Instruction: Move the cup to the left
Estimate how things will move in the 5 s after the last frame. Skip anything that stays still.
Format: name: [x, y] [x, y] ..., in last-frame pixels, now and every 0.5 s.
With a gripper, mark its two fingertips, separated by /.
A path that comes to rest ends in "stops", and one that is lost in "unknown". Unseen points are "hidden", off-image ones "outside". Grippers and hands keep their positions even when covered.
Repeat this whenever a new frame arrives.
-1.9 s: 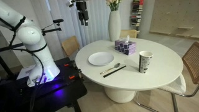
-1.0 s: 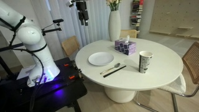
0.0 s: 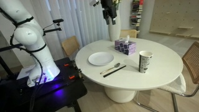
gripper: [114, 24]/[108, 25] [133, 21]/[125, 22] [145, 26]/[137, 26] [152, 33]/[143, 32] [150, 37]/[141, 36] [147, 44]/[139, 41] [145, 48]/[138, 44] [145, 52]/[138, 48] [144, 54]/[137, 50] [141, 54]/[138, 52] [139, 52]/[139, 52]

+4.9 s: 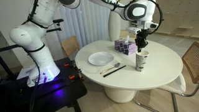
black and white patterned paper cup: [141, 61] [142, 58] [140, 39] [130, 28] [117, 26] [108, 27] [103, 28] [101, 32] [99, 36] [98, 39] [95, 43]
gripper: [139, 52]/[139, 52] [140, 50]/[139, 50] [139, 31]/[139, 31] [125, 19]/[125, 19] [112, 19]/[112, 19] [103, 21]/[103, 21] [99, 21]/[99, 21] [97, 26]/[97, 26] [96, 30]/[95, 30] [94, 34]/[94, 34] [92, 40]/[92, 40]

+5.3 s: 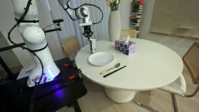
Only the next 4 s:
gripper: [89, 41]/[89, 41] [88, 40]/[88, 40] [89, 40]/[89, 40] [90, 40]/[90, 40] [90, 41]/[90, 41] [91, 41]/[90, 42] [93, 40]/[88, 41] [94, 37]/[87, 39] [93, 25]/[87, 28]

